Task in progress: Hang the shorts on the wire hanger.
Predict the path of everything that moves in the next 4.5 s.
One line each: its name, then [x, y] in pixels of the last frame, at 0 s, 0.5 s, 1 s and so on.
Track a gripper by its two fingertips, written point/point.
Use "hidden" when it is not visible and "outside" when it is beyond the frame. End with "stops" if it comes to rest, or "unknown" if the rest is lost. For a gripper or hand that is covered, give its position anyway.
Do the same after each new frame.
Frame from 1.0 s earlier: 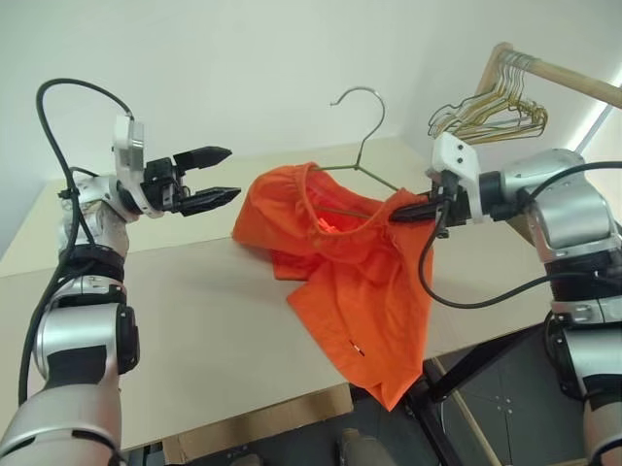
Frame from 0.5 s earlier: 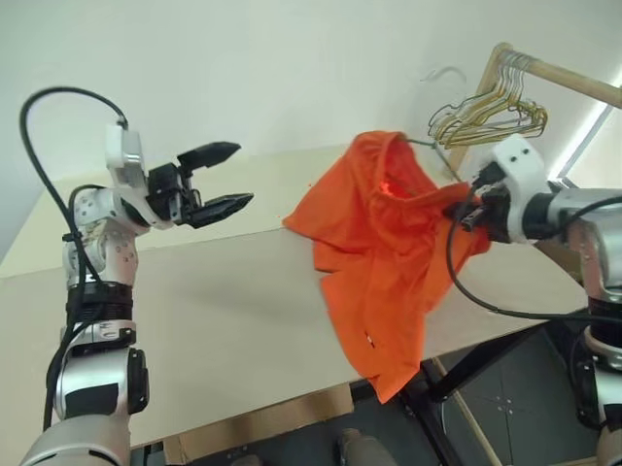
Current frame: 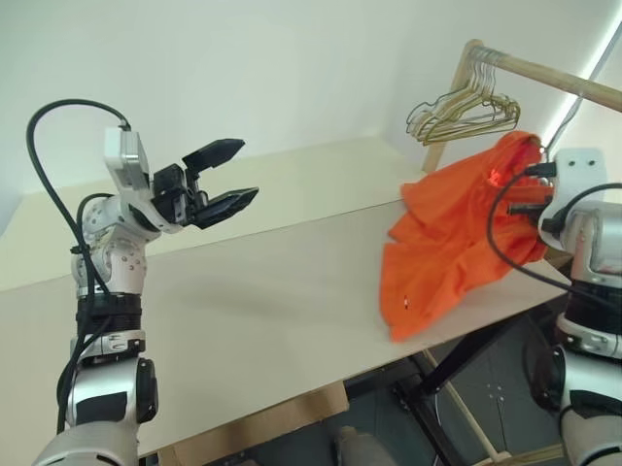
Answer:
orange shorts: [463, 226] [511, 210] [513, 212] [514, 214] [517, 217] [520, 224] [523, 232] [525, 236] [540, 242] [572, 277]
left gripper: [245, 143]/[259, 189] [246, 149]/[265, 192] [250, 154]/[270, 197] [255, 159]/[275, 202] [258, 162]/[278, 205] [258, 164]/[278, 207] [258, 165]/[279, 208] [258, 165]/[278, 208] [209, 205]/[237, 238] [182, 242]/[216, 270]
right gripper: [509, 205]/[507, 212] [559, 162]/[557, 170] outside outside outside outside outside outside [429, 128]/[398, 149] [378, 183]/[359, 218]

